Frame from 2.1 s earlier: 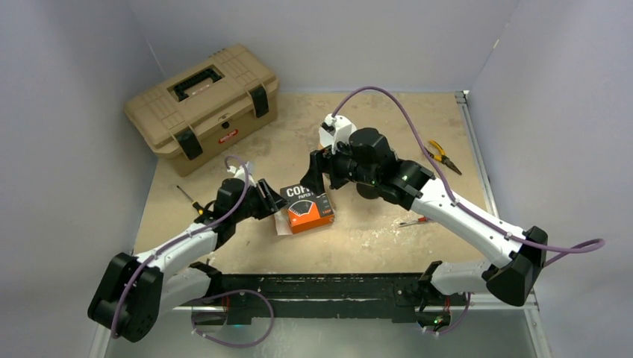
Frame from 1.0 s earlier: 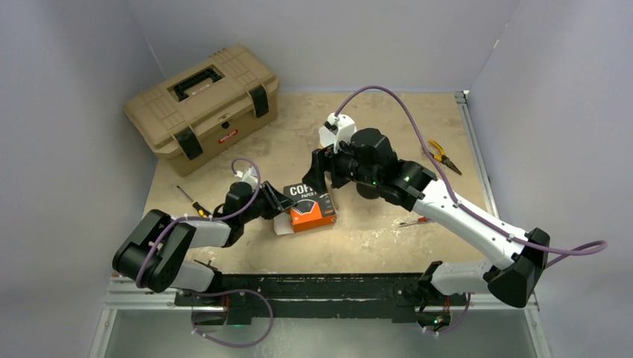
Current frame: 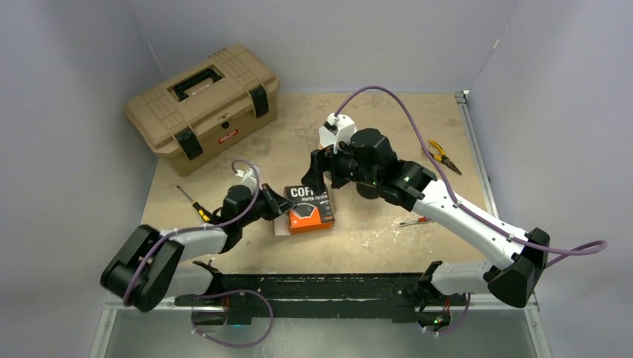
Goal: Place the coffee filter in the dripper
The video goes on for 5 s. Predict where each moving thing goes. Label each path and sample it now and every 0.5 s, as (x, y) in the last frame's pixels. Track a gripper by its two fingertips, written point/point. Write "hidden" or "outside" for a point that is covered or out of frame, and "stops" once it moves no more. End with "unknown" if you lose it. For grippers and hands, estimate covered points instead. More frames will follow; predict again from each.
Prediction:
orange and black coffee filter box: (309, 209) (283, 213) (291, 220) (302, 223) (301, 223) (301, 223) (304, 224) (308, 228) (312, 229) (316, 231) (318, 232)
robot's left gripper: (295, 203)/(295, 203) (267, 208)/(268, 208) (276, 215)/(276, 215) (288, 217)/(289, 217) (287, 216)/(288, 216) (287, 217)/(288, 217) (291, 218)/(291, 218) (288, 219)/(294, 216) (293, 221)/(295, 220) (301, 222)/(301, 222) (302, 224)/(303, 223)
robot's right gripper: (302, 179)/(324, 167) (291, 192)/(312, 178) (293, 201)/(315, 189) (317, 223)/(337, 216) (338, 243)/(358, 244) (341, 250)/(360, 254) (348, 238)/(357, 248) (348, 223)/(353, 231) (345, 228)/(349, 234) (343, 228)/(345, 231) (342, 235)/(343, 237)

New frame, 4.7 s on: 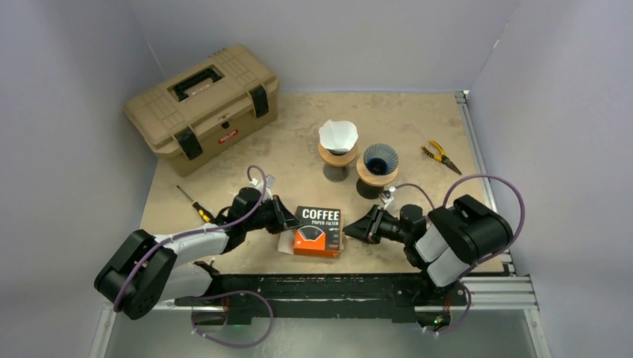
brown paper coffee filter: hidden hidden hidden hidden hidden hidden (333, 233) (335, 232) (343, 229) (351, 224) (351, 217)
robot's left gripper: (301, 223)/(302, 222) (302, 224)/(303, 224) (302, 224)/(303, 224) (301, 224)/(302, 223) (303, 223)/(303, 223) (306, 223)/(307, 223) (306, 223)/(307, 223) (304, 223)/(306, 222) (296, 221)/(303, 219) (288, 217)/(296, 215) (284, 206)/(293, 206)
robot's right gripper: (342, 228)/(344, 231) (342, 239)/(343, 241) (341, 235)/(343, 239) (348, 218)/(351, 219) (347, 223)/(351, 227) (345, 222)/(347, 225) (345, 224)/(347, 226) (347, 223)/(347, 223) (358, 231)/(358, 231) (364, 214)/(364, 214) (368, 197)/(368, 197)

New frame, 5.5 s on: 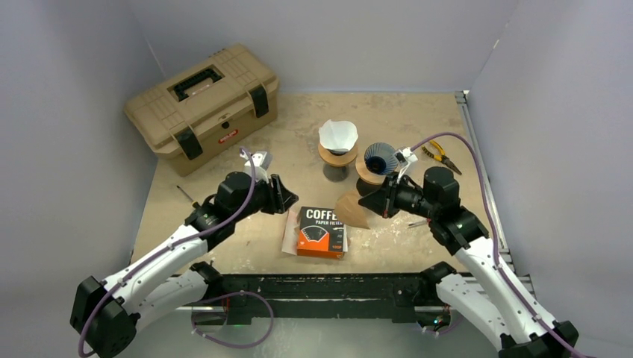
brown paper coffee filter: (351, 211) (346, 216) (341, 221) (339, 221) (338, 221) (337, 220) (333, 216) (319, 202) (315, 183) (316, 164) (349, 176)
robot's left gripper: (288, 195)/(297, 197) (305, 188)/(311, 198) (311, 197)/(314, 210) (317, 199)/(318, 212) (324, 205)/(325, 216) (332, 214)/(333, 221) (329, 216)/(329, 216) (315, 201)/(315, 201) (309, 183)/(310, 184) (315, 164)/(316, 165) (345, 177)/(346, 178)
robot's right gripper: (359, 200)/(359, 200) (352, 208)/(352, 208) (352, 213)/(352, 213) (352, 212)/(352, 212) (351, 210)/(351, 210) (350, 209)/(350, 209) (350, 210)/(350, 210) (349, 208)/(350, 206) (346, 199)/(355, 183) (349, 178)/(365, 167) (349, 171)/(367, 164)

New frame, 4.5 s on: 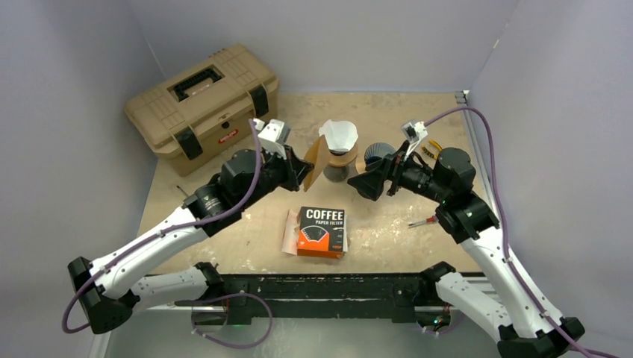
brown paper coffee filter: (314, 163) (349, 176) (348, 176) (355, 177) (360, 175) (360, 172) (361, 168) (370, 167) (372, 166) (372, 165) (375, 158)
robot's left gripper: (312, 164)/(313, 164) (345, 177)/(346, 177) (340, 176)/(341, 176) (345, 176)/(346, 176) (353, 176)/(354, 176) (342, 161)/(343, 161) (344, 162)/(345, 162) (360, 166)/(361, 166) (368, 161)/(368, 161) (358, 151)/(358, 151) (364, 150)/(365, 150)
robot's right gripper: (349, 179)/(365, 167) (349, 173)/(365, 165) (359, 164)/(378, 161) (367, 164)/(384, 161) (361, 162)/(379, 158) (372, 164)/(393, 162) (377, 162)/(401, 161) (373, 159)/(398, 157) (383, 158)/(409, 158) (387, 160)/(414, 161) (388, 156)/(417, 157)

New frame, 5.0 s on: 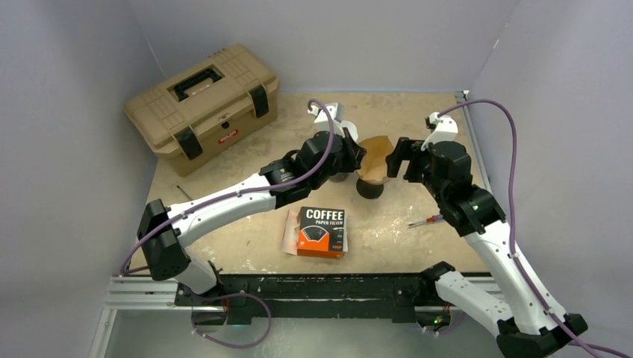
robot's left gripper: (364, 150)/(365, 150) (369, 155)/(370, 155) (368, 159)/(369, 159) (369, 158)/(373, 156) (359, 157)/(379, 148) (357, 165)/(375, 159) (357, 165)/(371, 161) (359, 165)/(370, 162) (357, 163)/(371, 159) stops
robot's right gripper: (388, 157)/(417, 157) (383, 156)/(411, 158) (383, 156)/(408, 159) (383, 157)/(407, 160) (389, 152)/(411, 156) (386, 152)/(404, 156) (383, 153)/(396, 156) (385, 154)/(391, 156) (383, 153)/(388, 154) (383, 148)/(392, 149) (381, 147)/(397, 149)

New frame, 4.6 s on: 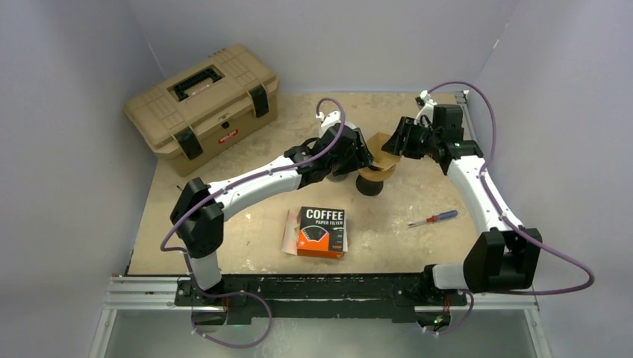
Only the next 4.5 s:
robot's left gripper: (353, 164)/(372, 158) (354, 162)/(372, 157) (356, 164)/(368, 160) (358, 162)/(366, 159) (353, 161)/(370, 155) (349, 158)/(369, 151) (346, 160)/(370, 155) (355, 159)/(378, 155) (327, 149)/(340, 141) (273, 134)/(294, 128)
robot's right gripper: (383, 147)/(394, 149) (378, 147)/(394, 150) (376, 152)/(385, 153) (379, 153)/(382, 153) (377, 153)/(385, 154) (377, 148)/(391, 149) (377, 144)/(403, 145) (380, 140)/(407, 141) (380, 135)/(407, 137) (393, 123)/(421, 127)

